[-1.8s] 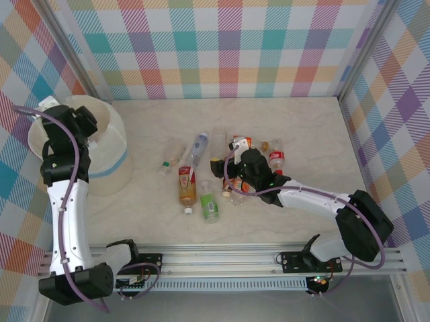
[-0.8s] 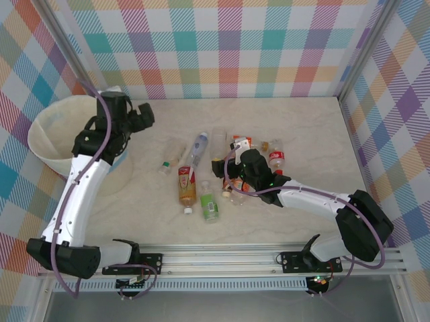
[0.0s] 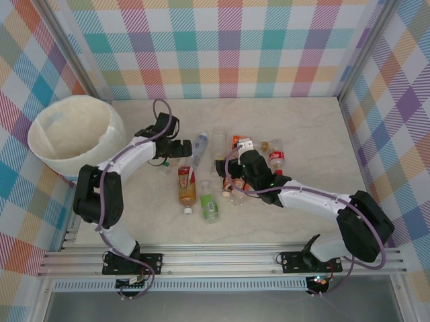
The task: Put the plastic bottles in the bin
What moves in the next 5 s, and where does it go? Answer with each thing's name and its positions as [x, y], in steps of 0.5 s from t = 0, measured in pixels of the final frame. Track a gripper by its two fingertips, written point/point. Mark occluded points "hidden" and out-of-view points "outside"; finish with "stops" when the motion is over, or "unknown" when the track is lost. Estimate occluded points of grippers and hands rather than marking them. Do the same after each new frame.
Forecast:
clear bottle with small green label: [172, 156] [172, 156] [173, 157] [170, 144] [156, 127] [116, 112] [85, 114] [90, 118] hidden hidden hidden
robot's left gripper: [163, 153]/[186, 151] [166, 148]/[186, 148] [170, 152]/[182, 152] [166, 137]/[177, 136] [154, 115]/[166, 112] [96, 102]/[111, 95] [58, 111]/[70, 100] [79, 117]/[99, 97] [99, 114]/[118, 96] [143, 128]/[162, 116] [163, 158]/[186, 151]
robot's right gripper: [220, 160]/[242, 154] [223, 159]/[246, 154] [224, 160]/[246, 155] [224, 159]/[247, 154] [224, 157]/[247, 153] [223, 157]/[246, 153] [223, 159]/[246, 154] [222, 160]/[245, 155] [218, 169]/[239, 163] [220, 176]/[242, 171] [223, 174]/[246, 169]

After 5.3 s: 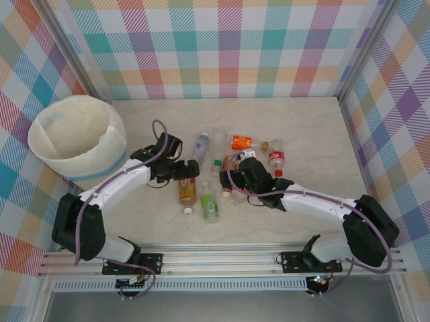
red and gold tea bottle: [187, 188] [186, 189] [182, 189] [183, 182] [179, 169] [174, 153] [156, 134] [123, 111] [100, 110] [88, 122] [81, 136]
robot's left gripper: [171, 176]/[194, 172] [176, 187]/[198, 186] [177, 187]/[191, 187] [178, 178]/[192, 178] [177, 165]/[191, 164] [170, 145]/[184, 143] [150, 126]/[166, 123] [111, 96]/[129, 90] [54, 104]/[72, 93] [29, 129]/[50, 113] [41, 119]/[68, 101]
robot's right gripper: [224, 173]/[247, 169] [224, 173]/[247, 169] [226, 173]/[249, 170] [225, 173]/[248, 169] [217, 174]/[238, 166] [210, 172]/[228, 159] [202, 171]/[219, 156] [195, 169]/[211, 153] [195, 169]/[211, 153] [193, 167]/[209, 151] [197, 163]/[215, 150]

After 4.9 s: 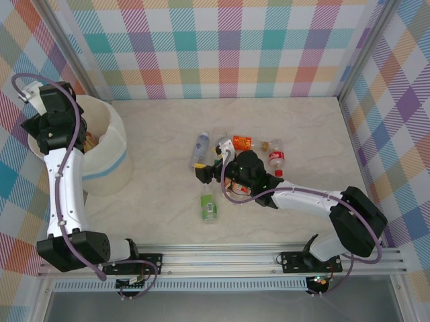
red and gold tea bottle: [79, 132] [86, 142] stops
clear bottle with red label and red cap: [277, 157] [277, 157] [277, 157] [277, 157] [277, 157] [279, 158] [273, 147] [240, 147] [214, 151] [206, 152] [192, 148]
robot's left gripper: [32, 122]/[59, 103] [81, 107]/[110, 94] [140, 119]/[163, 111] [153, 143]/[171, 136] [155, 150]/[173, 143] [154, 151]/[173, 144] [159, 150]/[176, 142] [178, 143]/[193, 138] [197, 146]/[212, 145] [201, 141]/[210, 141] [184, 138]/[196, 137]
robot's right gripper: [195, 165]/[213, 150] [212, 156]/[233, 147] [260, 150]/[283, 151] [267, 158]/[287, 159] [268, 161]/[285, 162] [271, 162]/[284, 163] [268, 151]/[281, 152] [230, 156]/[240, 150] [209, 162]/[215, 152] [203, 167]/[207, 157] [204, 163]/[214, 145]

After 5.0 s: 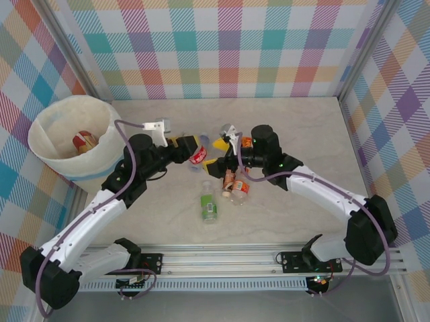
clear bottle with red label and red cap: [192, 148] [145, 113] [87, 112] [85, 120] [79, 133] hidden hidden hidden hidden hidden [81, 146]
orange-label bottle with gold cap: [246, 144] [246, 144] [246, 144] [246, 144] [246, 144] [246, 144] [246, 144] [246, 144] [245, 144] [245, 135] [239, 127]
robot's left gripper: [185, 138]/[196, 137] [134, 102]/[152, 101] [56, 99]/[74, 89] [64, 116]/[76, 102] [79, 119]/[91, 101] [96, 110]/[112, 93] [131, 111]/[148, 98] [143, 130]/[159, 120] [144, 140]/[160, 132] [151, 139]/[165, 130] [192, 143]/[206, 136]
robot's right gripper: [203, 163]/[213, 145] [221, 146]/[241, 134] [235, 145]/[257, 135] [239, 147]/[261, 137] [243, 145]/[267, 140] [265, 140]/[289, 144] [269, 136]/[293, 134] [261, 148]/[275, 133] [259, 156]/[264, 141] [261, 159]/[264, 152] [242, 145]/[247, 140]

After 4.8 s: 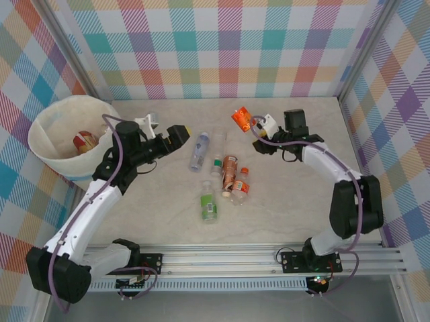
orange-label bottle with gold cap: [247, 122] [227, 135] [215, 137] [204, 139] [145, 118] [97, 114] [83, 130] [80, 147] stops
clear bottle with orange label and orange cap: [241, 187] [241, 187] [241, 187] [241, 187] [241, 187] [241, 187] [241, 187] [241, 187] [241, 187] [245, 184] [234, 178]
robot's left gripper: [176, 140]/[190, 132] [207, 147]/[223, 143] [215, 142]/[227, 139] [207, 138]/[218, 135] [132, 108]/[149, 104] [64, 96]/[84, 87] [49, 118]/[61, 103] [70, 116]/[87, 96] [122, 130]/[140, 114] [136, 133]/[153, 118] [164, 137]/[183, 127]
robot's right gripper: [253, 143]/[259, 137] [231, 158]/[236, 155] [222, 168]/[226, 165] [220, 166]/[232, 157] [231, 149]/[249, 146] [235, 145]/[254, 143] [237, 149]/[258, 146] [242, 162]/[263, 165] [236, 191]/[256, 194] [241, 195]/[256, 197] [236, 185]/[247, 184]

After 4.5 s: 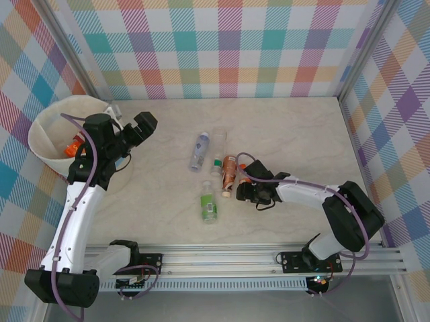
clear bottle with orange label and orange cap: [245, 184] [234, 178] [223, 172] [208, 165] [177, 151] [146, 138] [127, 129] hidden hidden [59, 153] [59, 153]
robot's left gripper: [136, 133]/[153, 118] [162, 136]/[180, 126] [199, 148]/[218, 143] [204, 143]/[214, 141] [205, 143]/[211, 142] [150, 127]/[157, 124] [78, 99]/[87, 94] [26, 114]/[35, 107] [31, 129]/[58, 109] [96, 119]/[116, 101] [144, 136]/[160, 123]
robot's right gripper: [241, 195]/[256, 197] [237, 186]/[248, 185] [216, 180]/[224, 177] [212, 182]/[219, 179] [206, 180]/[217, 176] [199, 169]/[212, 168] [196, 167]/[211, 167] [202, 165]/[219, 162] [215, 167]/[236, 165] [223, 181]/[244, 182] [221, 190]/[237, 189]

